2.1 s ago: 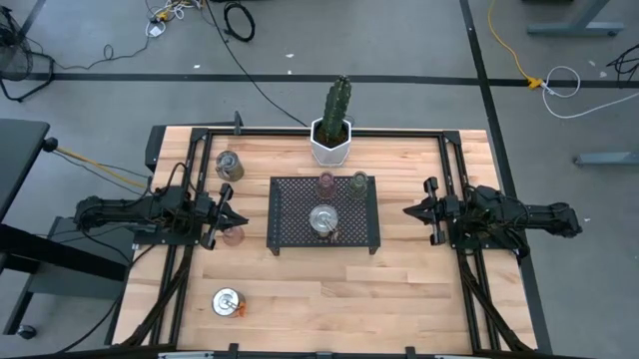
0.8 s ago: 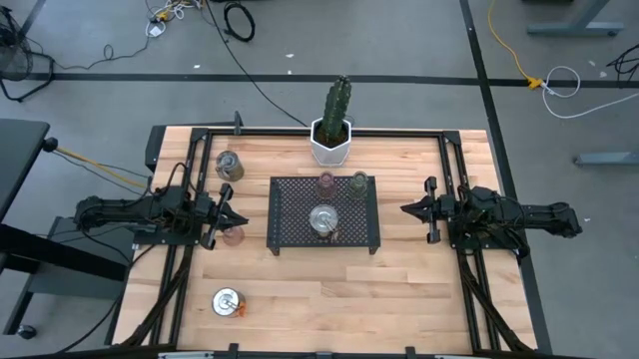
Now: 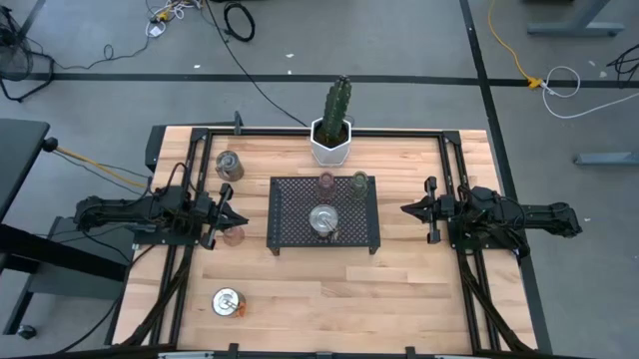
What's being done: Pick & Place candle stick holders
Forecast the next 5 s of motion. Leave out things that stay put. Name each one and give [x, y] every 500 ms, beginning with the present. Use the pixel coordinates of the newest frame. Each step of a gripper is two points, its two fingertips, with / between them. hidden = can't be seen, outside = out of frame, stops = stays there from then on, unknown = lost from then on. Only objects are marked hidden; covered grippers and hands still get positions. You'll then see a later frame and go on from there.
robot's left gripper: [247, 221]/[246, 223] [247, 221]/[246, 222] [247, 220]/[247, 221] [247, 218]/[247, 220] [242, 210]/[242, 211] [227, 201]/[227, 201] [202, 192]/[202, 192] [182, 185]/[182, 185] [166, 181]/[166, 181] [173, 180]/[173, 180] [183, 179]/[183, 179]

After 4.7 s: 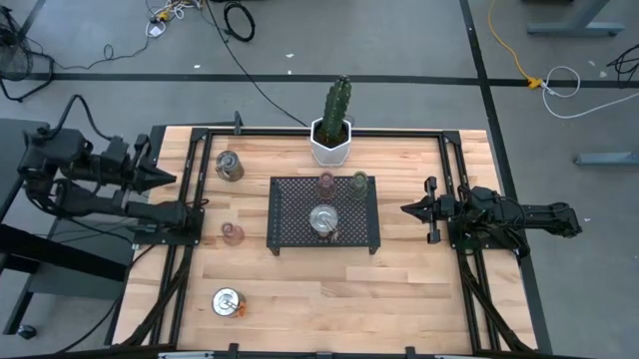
robot's left gripper: [178, 180]/[178, 180] [186, 179]/[186, 180] [190, 180]/[190, 180] [201, 188]/[201, 190] [213, 190]/[212, 198] [228, 185]/[228, 202] [235, 188]/[235, 208] [233, 193]/[232, 213] [231, 201]/[229, 221] [233, 203]/[229, 226] [227, 209]/[223, 236]

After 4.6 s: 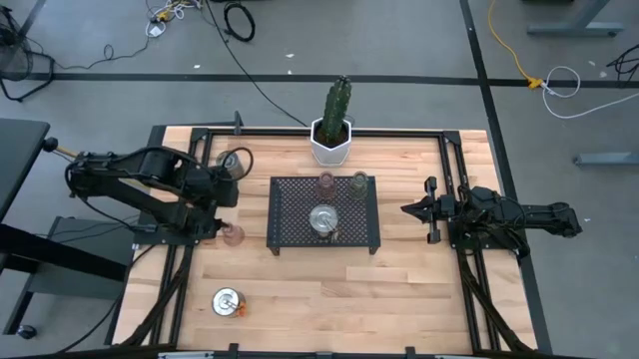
robot's left gripper: [233, 202]/[229, 227] [226, 211]/[224, 237] [230, 216]/[230, 241] [226, 216]/[228, 240] [225, 217]/[227, 240] [230, 217]/[233, 239] [230, 217]/[233, 238] [230, 219]/[233, 236] stops

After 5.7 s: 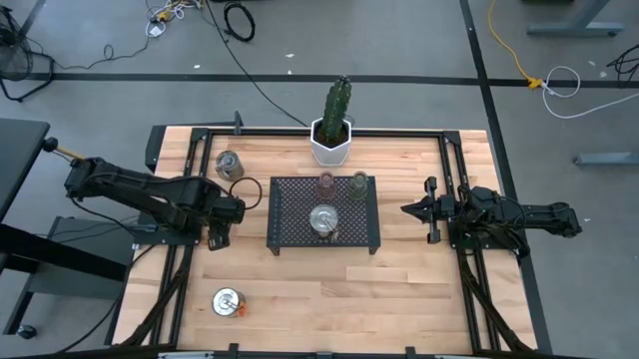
pink glass candlestick holder: [229, 231] [226, 225] [226, 220] [236, 211] [260, 198] [275, 191] [282, 189] [286, 187] stops
robot's left gripper: [224, 220]/[226, 231] [219, 214]/[221, 225] [221, 211]/[223, 223] [234, 199]/[234, 211] [257, 183]/[257, 195] [275, 177]/[275, 189] [282, 177]/[282, 189] [285, 174]/[285, 186] [289, 175]/[288, 186] stops

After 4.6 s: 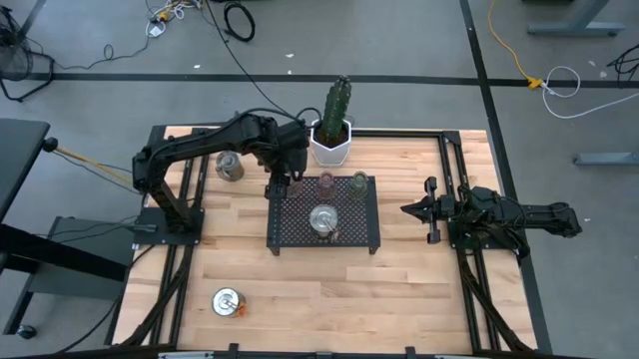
robot's left gripper: [291, 172]/[289, 184] [291, 175]/[289, 187] [291, 175]/[289, 187] [291, 174]/[289, 185] [292, 177]/[290, 189] [291, 175]/[289, 187] [291, 175]/[289, 188] [293, 172]/[291, 190] [292, 169]/[290, 190] [282, 165]/[280, 187] [276, 166]/[275, 189]

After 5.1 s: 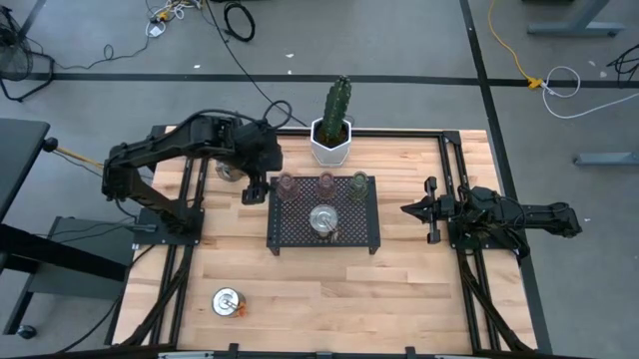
robot's left gripper: [276, 166]/[274, 189] [269, 175]/[269, 198] [257, 180]/[260, 201] [252, 175]/[255, 197] [240, 156]/[243, 179] [238, 147]/[243, 170] [237, 145]/[243, 168] [237, 145]/[242, 168] [236, 144]/[241, 168] [232, 143]/[237, 166] [226, 140]/[232, 164]
robot's right gripper: [401, 209]/[401, 209] [401, 209]/[401, 209] [401, 209]/[401, 209] [401, 209]/[401, 209] [401, 209]/[401, 209] [401, 209]/[401, 208] [406, 202]/[406, 202] [420, 176]/[420, 176] [409, 169]/[409, 169] [391, 157]/[391, 157] [373, 156]/[373, 155]

